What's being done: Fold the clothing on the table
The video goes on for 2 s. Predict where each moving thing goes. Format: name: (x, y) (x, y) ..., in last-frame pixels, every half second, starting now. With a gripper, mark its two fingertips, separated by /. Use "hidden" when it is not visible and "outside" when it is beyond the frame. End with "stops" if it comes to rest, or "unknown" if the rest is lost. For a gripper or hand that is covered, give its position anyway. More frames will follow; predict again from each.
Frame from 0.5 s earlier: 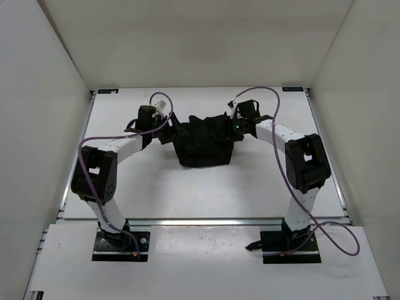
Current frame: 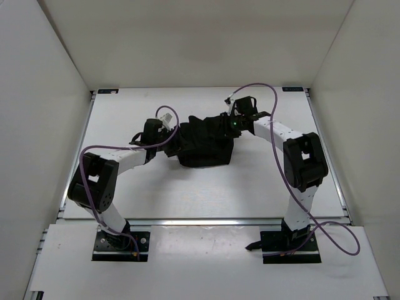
robot's left gripper: (184, 151)/(194, 146) (187, 146)/(187, 146) (179, 154)/(179, 154) (168, 148)/(181, 139) (147, 143)/(165, 138)
robot's right gripper: (216, 139)/(220, 138) (217, 140)/(219, 140) (219, 142)/(221, 142) (212, 123)/(225, 123) (231, 142)/(247, 143)

